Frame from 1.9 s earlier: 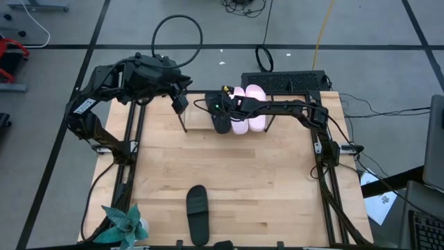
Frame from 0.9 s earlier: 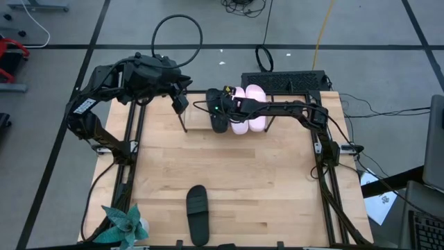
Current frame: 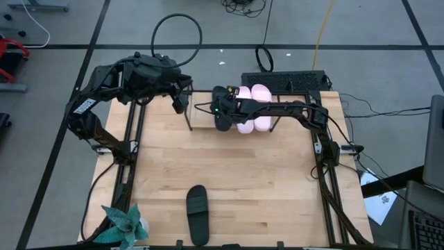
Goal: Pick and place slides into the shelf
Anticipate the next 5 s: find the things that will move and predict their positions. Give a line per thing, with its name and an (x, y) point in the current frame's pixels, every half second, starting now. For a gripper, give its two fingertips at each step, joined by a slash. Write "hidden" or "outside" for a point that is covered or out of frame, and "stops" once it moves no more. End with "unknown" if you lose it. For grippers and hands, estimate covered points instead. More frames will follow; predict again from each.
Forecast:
robot's left gripper: (191, 78)/(193, 80) (191, 78)/(193, 80) (191, 78)/(192, 81) (191, 78)/(192, 81) (191, 78)/(192, 81) (191, 79)/(193, 81) (197, 97)/(198, 100) (188, 131)/(189, 134) (184, 192)/(183, 195) (190, 225)/(189, 228) (202, 229)/(203, 232)
robot's right gripper: (225, 102)/(225, 102) (225, 102)/(225, 102) (223, 104)/(224, 103) (223, 106)/(224, 102) (223, 105)/(224, 101) (211, 112)/(212, 108) (207, 140)/(207, 135) (212, 172)/(211, 167) (235, 168)/(237, 163) (252, 152)/(255, 148) (252, 162)/(254, 156)

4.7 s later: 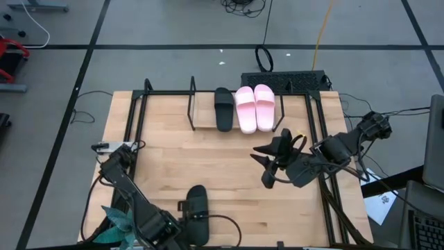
robot's left gripper: (197, 229)/(197, 233) (205, 225)/(205, 228) (201, 220)/(202, 223) (202, 206)/(203, 208) (204, 212)/(205, 215) (199, 217)/(200, 220) (200, 217)/(201, 219) (198, 218)/(200, 221) (195, 216)/(199, 225) (198, 212)/(200, 218) (192, 203)/(195, 208)
robot's right gripper: (251, 154)/(253, 149) (254, 166)/(255, 160) (256, 170)/(257, 164) (258, 173)/(259, 167) (262, 176)/(263, 169) (262, 173)/(263, 167) (263, 169)/(265, 163) stops

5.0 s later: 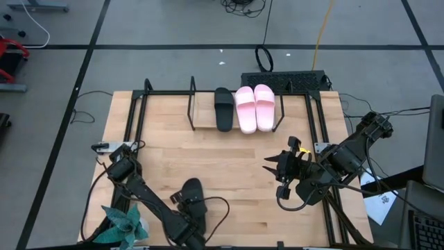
black slide: (194, 208) (195, 201) (195, 199) (195, 199) (195, 199) (195, 199) (195, 199) (195, 198) (197, 193) (199, 189) (200, 187)
robot's left gripper: (192, 203)/(195, 208) (194, 196)/(194, 196) (195, 192)/(195, 192) (196, 197)/(196, 197) (194, 199)/(195, 201) (193, 201)/(197, 208) (192, 201)/(196, 209) (189, 198)/(193, 205) (188, 189)/(192, 196) (201, 189)/(201, 190) (199, 185)/(200, 188)
robot's right gripper: (263, 167)/(264, 161) (263, 164)/(264, 158) (263, 164)/(264, 158) (263, 163)/(264, 157) (263, 163)/(264, 157) (263, 163)/(264, 157) (263, 163)/(264, 157) (262, 160)/(265, 154) stops

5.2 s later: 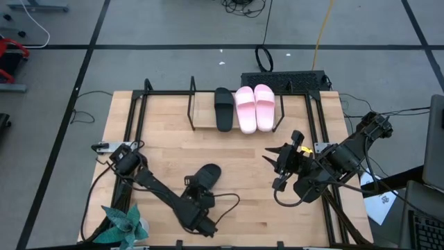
black slide: (200, 187) (200, 187) (200, 187) (200, 187) (201, 186) (203, 178) (202, 147) (201, 115) (202, 91) (208, 95) (206, 97)
robot's left gripper: (197, 186)/(197, 190) (199, 188)/(198, 197) (201, 185)/(199, 193) (205, 178)/(203, 185) (205, 178)/(205, 179) (204, 168)/(204, 168) (204, 118)/(204, 118) (196, 88)/(196, 88) (201, 76)/(201, 76) (209, 82)/(209, 82) (205, 84)/(205, 84)
robot's right gripper: (263, 156)/(265, 150) (263, 155)/(266, 149) (264, 152)/(267, 146) (264, 153)/(266, 147) (264, 152)/(266, 147) (264, 152)/(266, 147) (262, 145)/(265, 140) (272, 112)/(276, 107) (274, 89)/(279, 85) (278, 75)/(284, 71) (276, 72)/(281, 67)

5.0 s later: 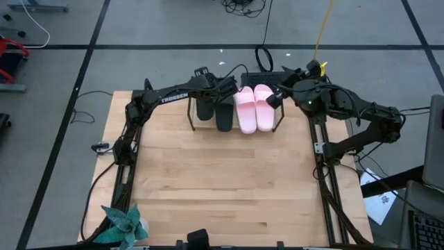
black slide: (206, 97) (204, 97) (203, 101) (203, 104) (203, 104) (203, 105) stops
robot's left gripper: (205, 84)/(205, 84) (203, 85)/(203, 85) (203, 90)/(203, 90) (204, 94)/(204, 94) (206, 93)/(206, 93) (204, 94)/(204, 94) (205, 95)/(205, 95) (206, 97)/(206, 97) stops

